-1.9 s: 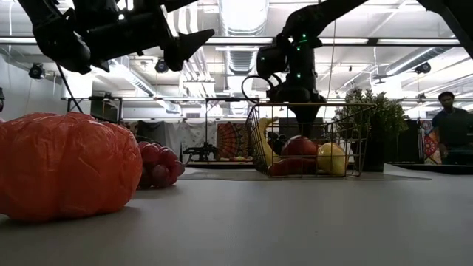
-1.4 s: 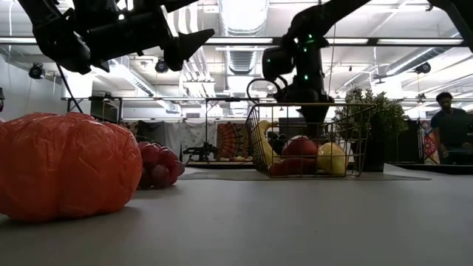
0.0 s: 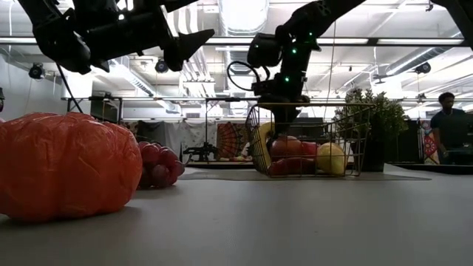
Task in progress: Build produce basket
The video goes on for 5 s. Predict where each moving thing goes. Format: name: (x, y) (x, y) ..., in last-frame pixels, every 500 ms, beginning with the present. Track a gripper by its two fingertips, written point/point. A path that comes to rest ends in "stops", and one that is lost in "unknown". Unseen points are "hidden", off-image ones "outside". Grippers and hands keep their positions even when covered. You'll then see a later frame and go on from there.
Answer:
pink dragon fruit: hidden hidden hidden hidden hidden hidden hidden (4, 151) (7, 144) (26, 102) (113, 43)
robot's left gripper: (212, 30)/outside (212, 30)/outside (211, 34)/outside (216, 29)/outside (172, 84)/(160, 45) (10, 86)/outside (23, 93)/outside (2, 119)/outside (6, 137)/outside (40, 100)/outside (140, 17)/(123, 4)
robot's right gripper: (279, 139)/(279, 139) (284, 138)/(284, 138) (292, 130)/(292, 130) (281, 91)/(281, 91) (288, 39)/(288, 39) (286, 43)/(286, 44) (276, 54)/(276, 55) (276, 54)/(276, 54) (277, 54)/(277, 55) (275, 53)/(275, 54) (268, 52)/(268, 53)

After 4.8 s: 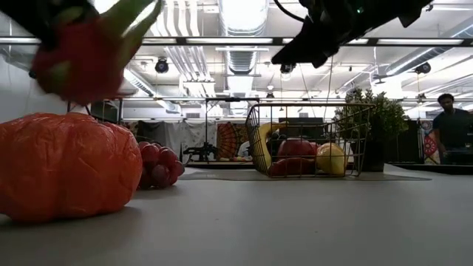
pink dragon fruit: (87, 52) (143, 33) (198, 15) (208, 18) (213, 23) (229, 39) (256, 82) (276, 120) (277, 129) stops
robot's left gripper: (91, 61)/(62, 50) outside (190, 16)/outside (201, 25)/(210, 10) (201, 26)/(210, 11) (196, 19)/(206, 1) (189, 9)/outside stops
robot's right gripper: (272, 58)/(272, 58) (262, 29)/(262, 33) outside/(248, 1) outside/(227, 6) outside/(223, 8) (231, 18)/(236, 26) (264, 79)/(273, 84) (270, 108)/(280, 113) (264, 111)/(284, 121) (271, 89)/(287, 98) (264, 69)/(264, 69)

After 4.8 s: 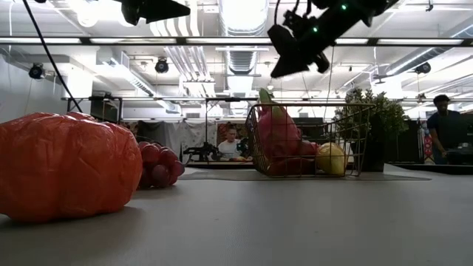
robot's left gripper: (189, 11)/outside (188, 13)/outside (188, 13)/outside (188, 13)/outside (188, 13)/outside (188, 14)/outside (187, 22)/(196, 8) (187, 24)/(196, 7) (152, 99)/(168, 98) (88, 140)/(103, 150) (63, 150)/(73, 164)
robot's right gripper: (272, 77)/(273, 77) (259, 90)/(259, 90) (266, 97)/(266, 97) (268, 100)/(268, 100) (264, 98)/(264, 98) (262, 95)/(268, 97) (265, 79)/(275, 83) (276, 61)/(285, 67) (289, 44)/(295, 53) (286, 52)/(292, 60) (286, 53)/(292, 60)

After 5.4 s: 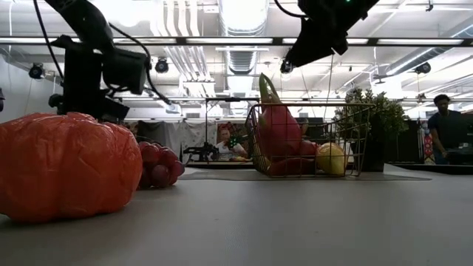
orange-red mango: hidden (166, 86) (181, 71) (198, 51) (205, 45) (220, 64) (252, 73) (290, 68) (309, 95) (313, 120) (314, 132)
robot's left gripper: (74, 150)/(80, 158) (155, 101)/(162, 100) (188, 46)/(189, 37) (205, 47)/(206, 39) (206, 45)/(208, 37) (205, 47)/(207, 38) (202, 40)/(204, 30) stops
robot's right gripper: (288, 60)/(295, 65) (267, 44)/(272, 54) (223, 25)/(227, 42) (202, 1)/(206, 22) (203, 4)/(204, 17) (205, 16)/(206, 28) (242, 32)/(246, 42) (277, 21)/(283, 31) (297, 90)/(307, 92) (295, 108)/(306, 110) (296, 110)/(310, 112)

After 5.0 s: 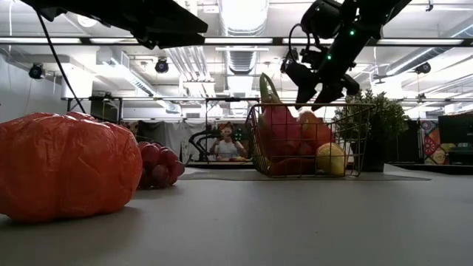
red grape bunch: (150, 166) (150, 166) (150, 166) (150, 166) (151, 157) (154, 136) (158, 115) (187, 66) (231, 16) (245, 24) (265, 73)
robot's left gripper: (202, 40)/(204, 29) (202, 41)/(204, 29) (190, 67)/(186, 48) (148, 127)/(129, 116) (141, 166)/(121, 167) (137, 165)/(127, 165) (146, 136)/(140, 132) (184, 59)/(180, 49) (225, 16)/(225, 10) (240, 22)/(245, 19) (259, 71)/(265, 66)
robot's right gripper: (296, 110)/(310, 112) (293, 97)/(306, 99) (282, 60)/(290, 67) (283, 47)/(289, 55) (283, 48)/(289, 56) (288, 61)/(293, 66) (296, 58)/(299, 63) (312, 68)/(309, 71) (331, 29)/(323, 37) (342, 34)/(333, 41) (343, 36)/(334, 42)

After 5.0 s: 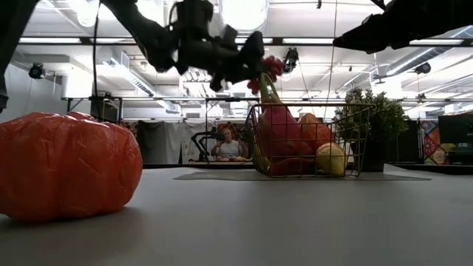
red grape bunch: (265, 73) (275, 92) (277, 107) (275, 123) stops
robot's left gripper: (259, 71)/(265, 66) (271, 88)/(278, 84) (271, 91)/(281, 85) (274, 89)/(284, 82) (264, 67)/(271, 56) (208, 65)/(215, 53) (63, 86)/(63, 79) (4, 97)/outside (4, 126)/outside (5, 142)/outside (5, 145)/outside

